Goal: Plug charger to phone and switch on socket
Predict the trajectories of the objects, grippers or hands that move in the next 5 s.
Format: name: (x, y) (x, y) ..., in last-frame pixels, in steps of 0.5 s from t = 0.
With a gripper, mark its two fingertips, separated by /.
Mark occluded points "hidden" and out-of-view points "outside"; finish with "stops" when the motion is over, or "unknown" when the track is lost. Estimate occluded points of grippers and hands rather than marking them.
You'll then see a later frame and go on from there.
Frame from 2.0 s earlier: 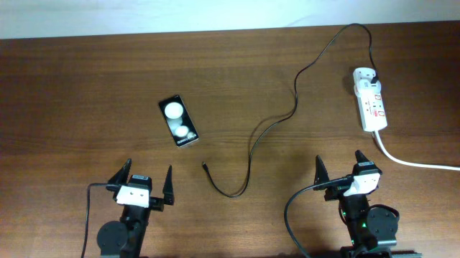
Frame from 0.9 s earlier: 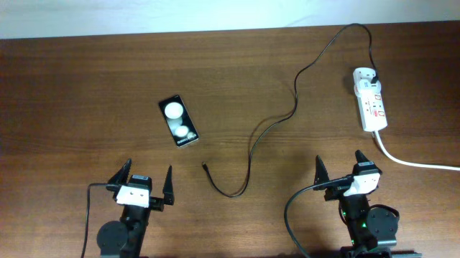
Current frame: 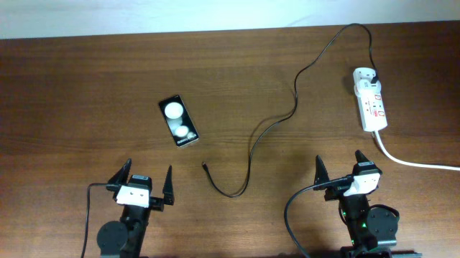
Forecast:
robot's left gripper: (131, 160)/(170, 167) (131, 160)/(170, 167) (131, 160)/(170, 167) (127, 157)/(167, 163) (114, 145)/(159, 154) (128, 75)/(166, 79) (159, 88)/(159, 88) (139, 95)/(170, 90) (146, 108)/(175, 102) (158, 109)/(188, 104) (163, 115)/(193, 108)

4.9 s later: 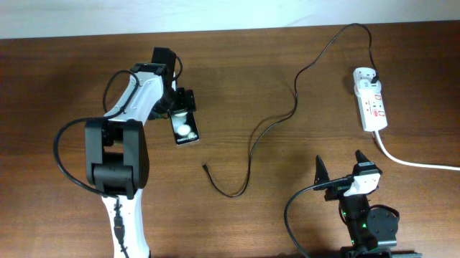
black smartphone: (183, 120) (183, 120) (183, 120) (184, 121) (186, 132) (188, 139) stops
robot's left gripper: (163, 116)/(193, 109) (168, 117)/(198, 111) (169, 123)/(197, 117) (175, 131)/(202, 126) (178, 141)/(202, 137) (179, 147)/(210, 143) (176, 139)/(206, 133) (174, 142)/(205, 136) (174, 142)/(205, 136) (169, 133)/(200, 127) (174, 143)/(205, 135)

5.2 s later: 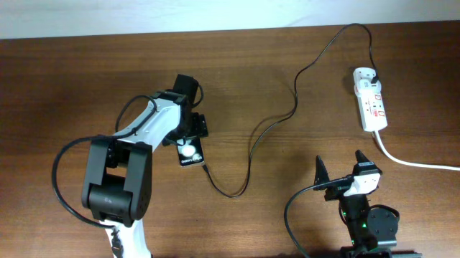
robot's left gripper: (176, 140)/(202, 134) (177, 140)/(202, 135) (176, 141)/(207, 134) (176, 141)/(207, 134) (176, 141)/(207, 135) (176, 141)/(207, 135) (176, 141)/(206, 135) (177, 145)/(205, 139) stops

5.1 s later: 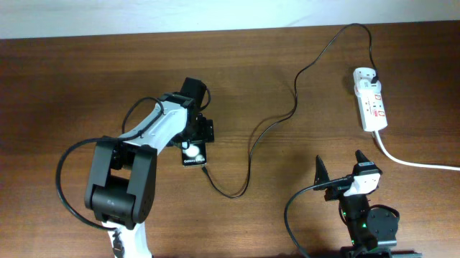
black smartphone: (193, 141) (193, 141) (193, 141) (193, 141) (192, 140) (192, 135) (193, 123) stops
robot's left gripper: (179, 142)/(208, 139) (179, 141)/(209, 138) (179, 141)/(210, 138) (179, 140)/(209, 138) (183, 139)/(206, 138) (181, 132)/(203, 128) (188, 122)/(202, 117) stops
robot's right gripper: (319, 157)/(356, 152) (319, 157)/(356, 152) (319, 157)/(356, 152) (319, 157)/(356, 152) (319, 157)/(356, 152) (319, 157)/(356, 152) (319, 157)/(356, 152) (316, 156)/(353, 150) (330, 141)/(370, 138) (283, 109)/(305, 107) (197, 132)/(216, 127)

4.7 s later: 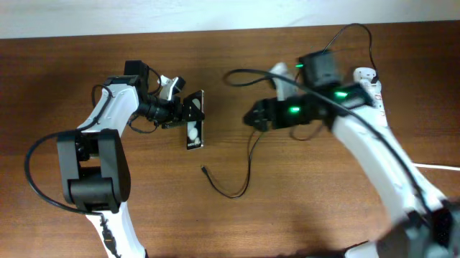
black smartphone: (195, 120) (195, 120) (195, 120) (195, 119) (198, 106) (190, 92) (180, 83) (177, 78) (179, 81) (184, 112) (188, 139)
robot's left gripper: (190, 120)/(204, 116) (190, 120)/(204, 115) (190, 120)/(204, 115) (190, 119)/(204, 115) (190, 110)/(198, 105) (186, 85)/(186, 89) (181, 79)/(181, 83) (181, 78)/(180, 82) (182, 81)/(182, 81) (179, 105)/(180, 105) (188, 136)/(189, 136)
robot's right gripper: (243, 120)/(263, 117) (191, 129)/(209, 125) (190, 128)/(202, 126) (195, 128)/(197, 128) (203, 121)/(204, 121) (202, 107)/(202, 107) (186, 94)/(186, 94) (184, 91)/(184, 91) (183, 94)/(186, 89) (221, 119)/(243, 121) (259, 147)/(290, 146)

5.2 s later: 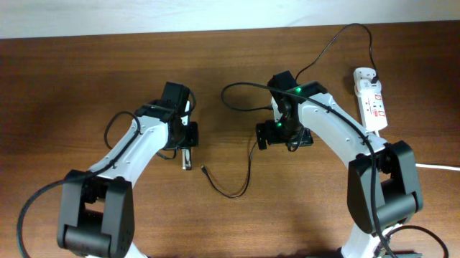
black smartphone: (187, 143) (187, 147) (187, 148) (177, 132) (178, 118) (184, 115) (185, 115) (185, 115) (185, 114) (181, 115) (170, 117)
robot's left gripper: (187, 141)/(188, 141) (185, 144)/(190, 144) (186, 144)/(188, 144) (181, 128)/(182, 128) (179, 114)/(180, 114) (186, 113)/(186, 113) (186, 113)/(187, 113) (186, 113)/(187, 113) (186, 113)/(187, 112) (178, 112)/(179, 111) (171, 115)/(171, 115)
robot's right gripper: (261, 147)/(293, 145) (261, 147)/(293, 145) (261, 146)/(293, 144) (247, 144)/(277, 139) (222, 155)/(251, 143) (215, 163)/(244, 149) (220, 162)/(238, 152) (211, 170)/(227, 159) (201, 179)/(211, 172) (204, 173)/(214, 167) (204, 176)/(213, 171)

